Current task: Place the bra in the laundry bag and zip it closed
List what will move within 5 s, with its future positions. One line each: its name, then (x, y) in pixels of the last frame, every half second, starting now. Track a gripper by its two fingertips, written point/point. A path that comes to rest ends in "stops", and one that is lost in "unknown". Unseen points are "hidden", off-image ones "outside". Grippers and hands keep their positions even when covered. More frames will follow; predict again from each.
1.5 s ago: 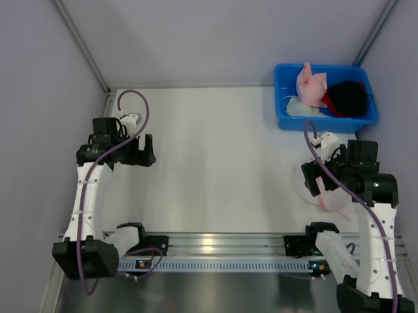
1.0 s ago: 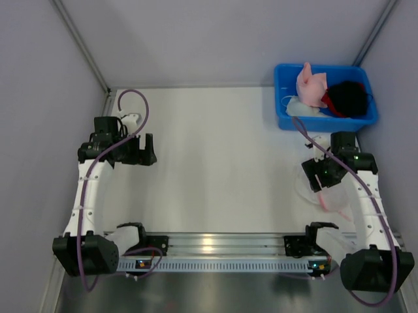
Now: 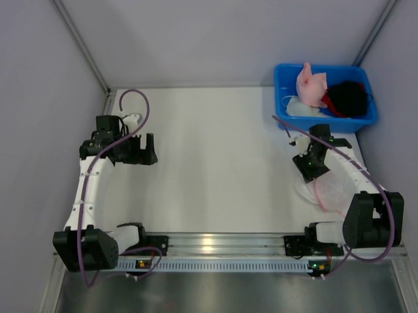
white mesh laundry bag with pink trim: (324, 186) (305, 181) (287, 175) (268, 170) (248, 171) (236, 171) (231, 170) (225, 172) (209, 174) (193, 176) (189, 176)
robot's left gripper: (135, 159)/(156, 160) (136, 159)/(157, 160) (137, 159)/(157, 160) (138, 159)/(159, 159) (149, 160)/(166, 158) (158, 160)/(171, 158) (154, 159)/(169, 158) (153, 159)/(168, 158) (152, 161)/(167, 155) (141, 157)/(152, 147) (140, 166)/(151, 156)
robot's right gripper: (307, 181)/(314, 177) (317, 172)/(317, 172) (314, 139)/(314, 139) (246, 145)/(246, 145) (220, 163)/(228, 153) (266, 175)/(271, 171) (268, 177)/(271, 175) (265, 169)/(265, 169) (221, 157)/(221, 157) (182, 196)/(186, 187) (199, 148)/(207, 139)

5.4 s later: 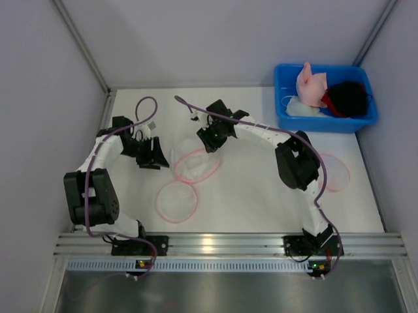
white mesh laundry bag with pink trim: (189, 176) (190, 169) (190, 161) (189, 151) (189, 151) (186, 149) (193, 141) (197, 136) stops
robot's left gripper: (160, 168)/(168, 165) (178, 167)/(183, 167) (184, 135)/(191, 134) (143, 158)/(154, 153) (146, 173)/(156, 168) (146, 160)/(146, 160) (138, 141)/(143, 139) (130, 131)/(146, 126) (130, 125)/(148, 126) (136, 130)/(153, 130) (136, 131)/(153, 131)
robot's right gripper: (207, 152)/(211, 147) (214, 159)/(214, 159) (220, 146)/(223, 145) (214, 133)/(222, 128) (210, 146)/(217, 139) (211, 137)/(211, 137) (224, 123)/(224, 123) (219, 124)/(234, 121) (293, 72)/(318, 69) (343, 100)/(363, 99) (347, 97)/(366, 95)

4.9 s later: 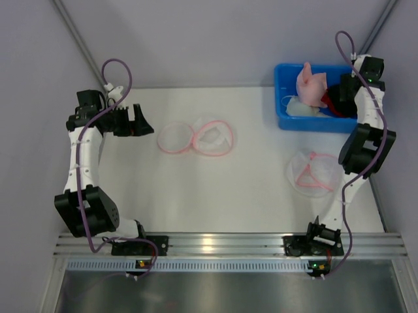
black bra: (347, 98) (347, 98) (347, 98) (341, 81) (299, 109) (275, 128) (258, 151) (239, 175) stops
robot's left gripper: (136, 131)/(153, 130) (136, 132)/(153, 131) (136, 132)/(153, 131) (136, 130)/(153, 128) (137, 126)/(153, 126) (136, 127)/(153, 126) (135, 127)/(152, 127) (139, 137)/(155, 136) (178, 160)/(189, 168) (182, 165)/(192, 175) (182, 164)/(192, 174)
robot's right gripper: (346, 98)/(365, 96) (349, 101)/(365, 99) (354, 100)/(354, 100) (365, 64)/(365, 64) (322, 92)/(322, 92) (281, 127)/(281, 127) (263, 142)/(263, 142) (224, 194)/(228, 179) (257, 158)/(264, 154) (267, 147)/(275, 144) (264, 151)/(264, 151)

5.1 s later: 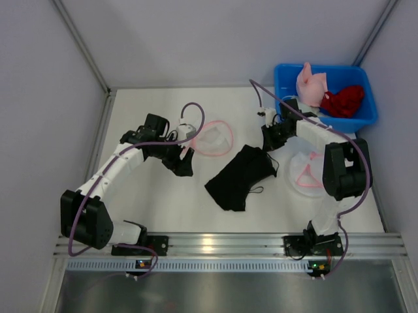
black bra: (239, 177) (239, 177) (239, 177) (238, 180) (236, 182) (237, 183) (237, 183) (237, 183) (237, 182) (238, 179) (233, 188)
robot's left gripper: (182, 164)/(192, 174) (182, 164)/(192, 174) (181, 164)/(192, 174) (180, 163)/(192, 173) (179, 162)/(191, 172) (179, 169)/(190, 179) (179, 172)/(190, 181) (179, 172)/(190, 182) (179, 172)/(190, 182) (178, 171)/(190, 180) (175, 170)/(188, 179)
robot's right gripper: (263, 151)/(263, 151) (250, 155)/(256, 148) (253, 157)/(253, 157) (249, 147)/(249, 147) (243, 175)/(243, 175) (243, 186)/(245, 183) (258, 154)/(265, 148) (261, 158)/(267, 157) (261, 159)/(261, 159) (247, 158)/(247, 158) (229, 192)/(231, 188)

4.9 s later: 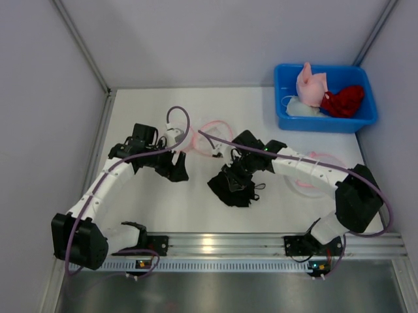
black bra: (233, 188) (233, 188) (233, 188) (232, 187) (230, 186) (228, 185) (226, 187) (225, 188) (223, 190) stops
robot's left gripper: (175, 170)/(188, 178) (177, 169)/(187, 182) (191, 179)/(191, 201) (222, 198)/(213, 216) (227, 196)/(224, 202) (227, 196)/(227, 196) (225, 193)/(225, 193) (228, 178)/(228, 178) (227, 183)/(227, 183) stops
robot's right gripper: (231, 189)/(232, 187) (236, 175)/(242, 168) (237, 179)/(246, 173) (232, 183)/(243, 175) (227, 180)/(236, 172) (231, 173)/(242, 166) (251, 161)/(261, 149) (245, 175)/(252, 155) (231, 190)/(232, 169) (228, 189)/(229, 167) (232, 191)/(234, 173)

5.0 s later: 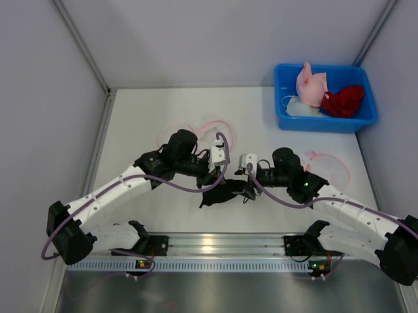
white mesh laundry bag with pink trim: (197, 136) (197, 136) (197, 136) (197, 136) (196, 137) (197, 140) (197, 142) (199, 142) (205, 145) (210, 151) (208, 153)
black bra: (221, 191) (219, 187) (218, 184) (202, 160) (181, 136) (176, 139) (176, 144) (181, 155) (193, 170) (207, 176) (214, 171)
robot's left gripper: (226, 182)/(226, 182) (223, 172)/(227, 191) (220, 179)/(222, 183) (202, 154)/(202, 155) (176, 131)/(176, 131) (175, 137)/(176, 137) (176, 143)/(176, 143) (177, 144)/(177, 144) (199, 176)/(200, 176) (207, 173)/(207, 173) (218, 178)/(218, 178)
robot's right gripper: (232, 190)/(234, 175) (232, 180)/(232, 180) (229, 176)/(229, 176) (230, 132)/(241, 122) (227, 128)/(236, 124) (224, 138)/(224, 138) (225, 142)/(233, 138) (228, 144)/(228, 144) (221, 144)/(221, 144) (229, 161)/(229, 161) (226, 159)/(226, 159)

